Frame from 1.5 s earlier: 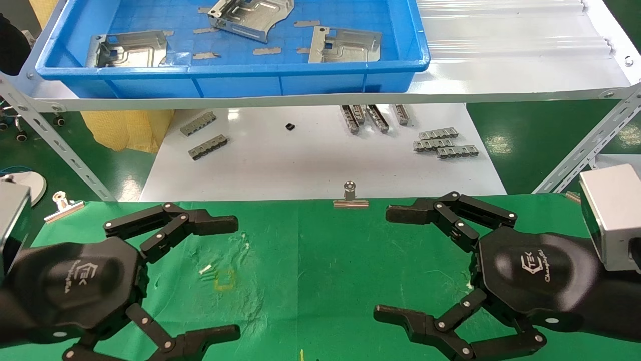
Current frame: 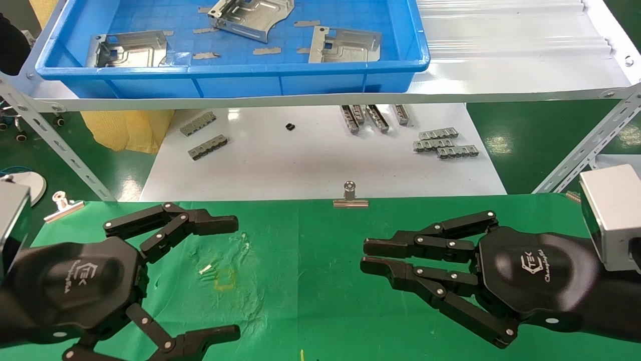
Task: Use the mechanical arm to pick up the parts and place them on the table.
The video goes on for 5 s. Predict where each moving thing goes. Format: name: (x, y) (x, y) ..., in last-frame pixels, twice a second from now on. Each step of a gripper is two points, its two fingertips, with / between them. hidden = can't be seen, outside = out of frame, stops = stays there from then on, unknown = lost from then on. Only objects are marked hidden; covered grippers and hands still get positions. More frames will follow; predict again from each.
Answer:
silver stamped metal plate: (251, 13) (251, 13) (251, 13) (251, 13) (251, 13) (251, 13) (262, 7) (272, 0) (275, 64) (235, 243) (228, 272)
robot's left gripper: (237, 315)/(234, 226) (248, 139)/(227, 79) outside outside outside outside outside outside (268, 26)/(264, 17) (250, 201)/(251, 194) (240, 241)/(241, 235)
robot's right gripper: (364, 269)/(365, 246) (363, 260)/(364, 254) (363, 259)/(364, 254) (363, 261)/(364, 253) (364, 274)/(367, 241) (372, 298)/(376, 224) (380, 312)/(384, 215) stops

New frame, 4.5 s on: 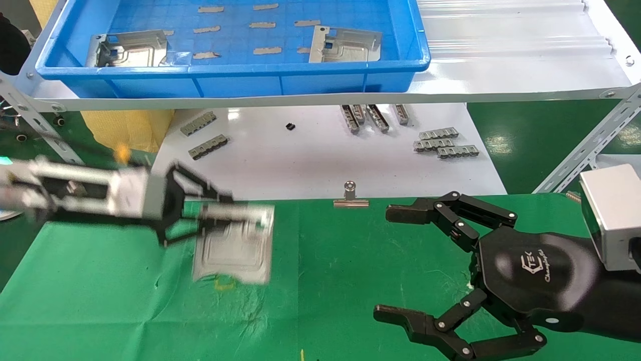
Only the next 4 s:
silver stamped metal plate: (235, 243) (228, 272) stops
robot's left gripper: (250, 201)/(251, 194) (240, 241)/(241, 235) (242, 234)/(241, 221) (233, 208)/(221, 184) (230, 209)/(213, 173) (226, 206)/(208, 163) (226, 218)/(211, 167) (232, 267)/(224, 196) (238, 334)/(238, 239)

